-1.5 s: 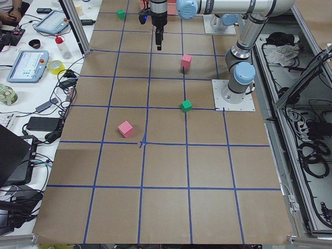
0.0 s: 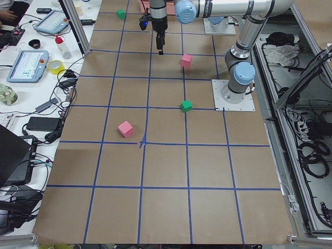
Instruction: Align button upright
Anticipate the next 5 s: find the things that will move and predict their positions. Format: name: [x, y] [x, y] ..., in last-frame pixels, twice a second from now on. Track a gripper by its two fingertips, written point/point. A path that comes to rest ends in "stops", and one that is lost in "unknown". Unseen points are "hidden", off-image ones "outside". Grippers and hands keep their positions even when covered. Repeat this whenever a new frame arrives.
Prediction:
robot's left gripper: [162, 55]/[163, 46] [162, 56]/[163, 47] [163, 56]/[165, 47] [167, 55]/[168, 46] [171, 53]/[172, 44] [171, 52]/[172, 43] [169, 51]/[170, 42] [164, 44]/[165, 34] [159, 44]/[161, 34] stops
robot's right gripper: outside outside outside [159, 2]/outside [160, 3]/outside outside outside outside outside [157, 2]/outside [158, 3]/outside

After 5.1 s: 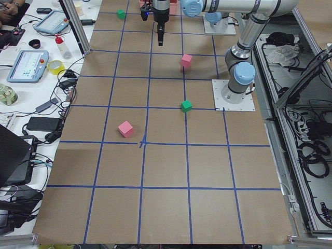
robot's right gripper: [158, 3]/outside outside outside outside [154, 1]/outside [155, 3]/outside [156, 3]/outside outside outside outside outside

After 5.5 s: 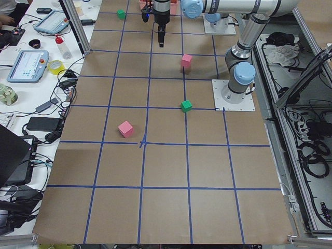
robot's left gripper: [162, 47]/[163, 37] [160, 47]/[160, 36] [158, 46]/[159, 35] [158, 46]/[159, 35] [158, 46]/[159, 35] [158, 46]/[159, 35] [158, 46]/[159, 35] [156, 43]/[157, 32] [155, 42]/[156, 31] [153, 45]/[155, 34] [152, 51]/[152, 40]
robot's right gripper: outside outside [156, 12]/[154, 8] [157, 37]/[156, 33] [158, 48]/[156, 44] [157, 53]/[156, 49] [159, 54]/[158, 50] [160, 51]/[156, 44] [155, 33]/[151, 26] [154, 3]/outside outside

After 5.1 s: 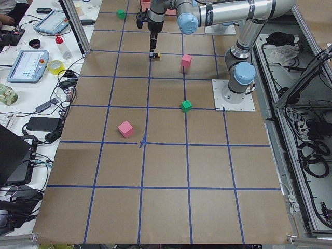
robot's left gripper: [152, 52]/[152, 41] [150, 53]/[150, 41] [154, 54]/[153, 42] [157, 52]/[156, 42] [157, 54]/[155, 45] [158, 59]/[157, 50] [159, 60]/[157, 52] [159, 59]/[157, 51] [159, 59]/[158, 53] [158, 58]/[158, 54] [159, 53]/[158, 49]

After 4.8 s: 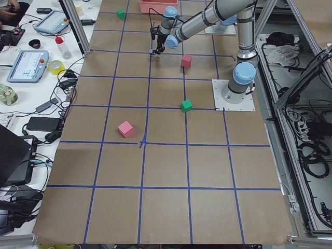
yellow-capped push button: [155, 52] [156, 51] [158, 49] hidden hidden hidden hidden hidden hidden [163, 50] [163, 50]
robot's left gripper: [159, 55]/[158, 51] [161, 51]/[158, 48] [163, 47]/[159, 44] [164, 44]/[160, 42] [165, 45]/[160, 43] [166, 43]/[161, 42] [167, 45]/[162, 44] [167, 45]/[161, 44] [168, 45]/[157, 44] [159, 46]/[147, 42] [154, 51]/[144, 43]

